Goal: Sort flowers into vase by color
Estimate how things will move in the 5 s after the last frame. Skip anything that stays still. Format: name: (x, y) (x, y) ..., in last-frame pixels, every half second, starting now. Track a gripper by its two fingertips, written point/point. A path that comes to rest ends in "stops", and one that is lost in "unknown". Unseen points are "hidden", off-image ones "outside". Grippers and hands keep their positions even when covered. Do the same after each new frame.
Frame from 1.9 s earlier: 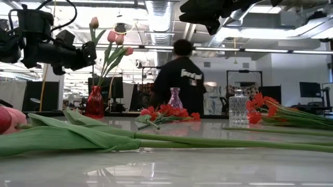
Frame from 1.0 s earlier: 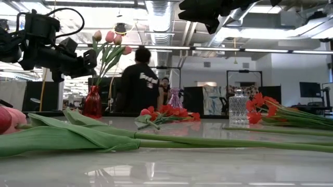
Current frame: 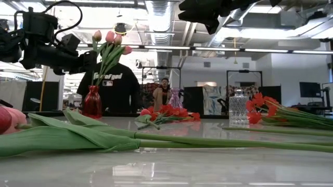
pale pink tulip: (96, 54) (99, 53) (100, 53) (99, 55) (99, 56) (102, 54) stops
robot's left gripper: (93, 70)/(99, 69) (94, 69)/(94, 69) (96, 68)/(96, 68) (94, 76)/(94, 76) (93, 79)/(95, 79) (92, 78)/(99, 77) (90, 73)/(97, 73) (99, 70)/(104, 66) (96, 62)/(96, 53) (100, 59)/(99, 52) (110, 46)/(96, 32)
robot's right gripper: (180, 10)/(179, 19) (180, 10)/(179, 19) (180, 10)/(179, 20) (180, 12)/(180, 21) (180, 12)/(180, 21) (180, 12)/(180, 21) (180, 13)/(180, 21) (180, 13)/(180, 22) (181, 14)/(181, 23) (204, 21)/(199, 30) (214, 24)/(203, 34)

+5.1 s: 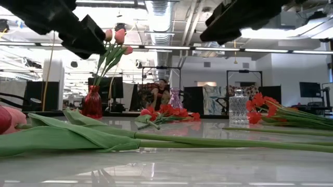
pink tulip: (122, 132) (122, 132) (122, 132) (122, 132) (122, 132) (122, 133) (121, 133) (114, 115) (111, 43) (158, 27) (179, 20)
robot's left gripper: (105, 53)/(88, 38) (74, 79)/(47, 66) (95, 56)/(74, 47) (84, 19)/(64, 0) (77, 24)/(55, 5) (78, 24)/(56, 6) (78, 25)/(57, 7) (79, 26)/(59, 8) (82, 10)/outside (78, 19)/(68, 3) (116, 28)/(114, 16)
robot's right gripper: (212, 33)/(201, 41) (213, 46)/(203, 55) (179, 61)/(172, 74) (144, 118)/(151, 126) (143, 121)/(150, 126) (147, 128)/(153, 132) (136, 158)/(144, 158) (133, 132)/(134, 132) (155, 48)/(155, 49) (181, 31)/(181, 32) outside

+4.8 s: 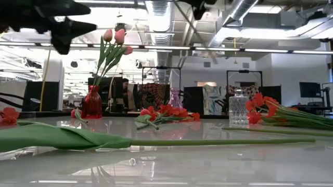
pink tulip: (186, 18) (168, 23) (162, 25) (162, 25) (163, 25) (158, 25) (135, 23) (115, 20) (104, 21) (104, 28) (104, 35)
robot's left gripper: (97, 26)/(92, 12) (145, 19)/(147, 9) (155, 12)/(158, 0) (157, 4)/outside (157, 1)/(157, 0) (157, 1)/(157, 1) (131, 13)/(131, 13) (103, 24)/(103, 24) (104, 38)/(104, 38) (107, 40)/(107, 40) (103, 55)/(103, 55)
robot's right gripper: outside outside outside outside outside outside (175, 4)/(174, 15) (171, 16)/(170, 26) (170, 17)/(169, 27) (170, 18)/(170, 28) (171, 20)/(170, 30)

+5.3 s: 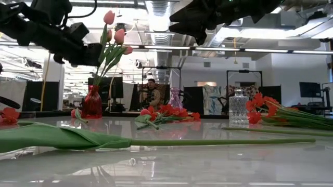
pink tulip: (105, 39) (104, 45) (105, 46) stops
robot's left gripper: (100, 65)/(100, 65) (97, 71)/(97, 71) (94, 73)/(100, 74) (94, 66)/(101, 66) (87, 82)/(93, 82) (88, 85)/(89, 81) (85, 81)/(85, 76) (82, 98)/(83, 94) (86, 103)/(88, 99) stops
robot's right gripper: (171, 19)/(170, 29) (170, 18)/(169, 27) (170, 18)/(169, 28) (170, 19)/(170, 29) (169, 17)/(169, 27) (169, 17)/(169, 27) (173, 26)/(173, 36) (195, 54)/(193, 61) (197, 58)/(196, 65) (196, 60)/(195, 66) (197, 62)/(197, 69)

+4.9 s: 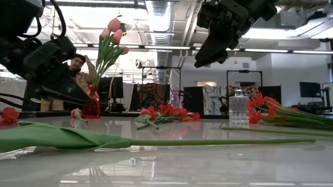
red flower bunch: (284, 113) (284, 113) (284, 113) (284, 113) (284, 113) (284, 113) (284, 113) (277, 107) (259, 90) (244, 73) (235, 50)
robot's left gripper: (87, 103)/(88, 101) (87, 104)/(87, 102) (89, 101)/(89, 99) (92, 97)/(91, 94) stops
robot's right gripper: (196, 60)/(195, 66) (229, 81)/(232, 87) (286, 83)/(291, 85) outside outside outside outside outside outside (312, 81)/(313, 82) (252, 37)/(253, 38)

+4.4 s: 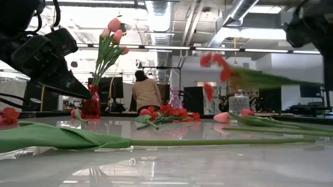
red flower bunch: (246, 77) (236, 54) (227, 31) (226, 20) (232, 26) (231, 30) (227, 36) (223, 48) (220, 56) stops
robot's left gripper: (90, 98)/(89, 95) (90, 98)/(89, 95) (94, 94)/(94, 92) (97, 93)/(98, 90) (97, 92)/(98, 90) (118, 70)/(119, 66) (130, 57)/(131, 53) (130, 59)/(131, 55) (130, 59)/(131, 55) (130, 59)/(131, 55) (129, 61)/(130, 57)
robot's right gripper: (331, 90)/(332, 91) (256, 42)/(257, 43) (240, 43)/(241, 44) (229, 57)/(229, 57) (237, 69)/(237, 70) (236, 69)/(236, 69) (234, 76)/(234, 76) (235, 86)/(235, 87) (234, 88)/(237, 88) (233, 81)/(238, 81) (235, 74)/(240, 75)

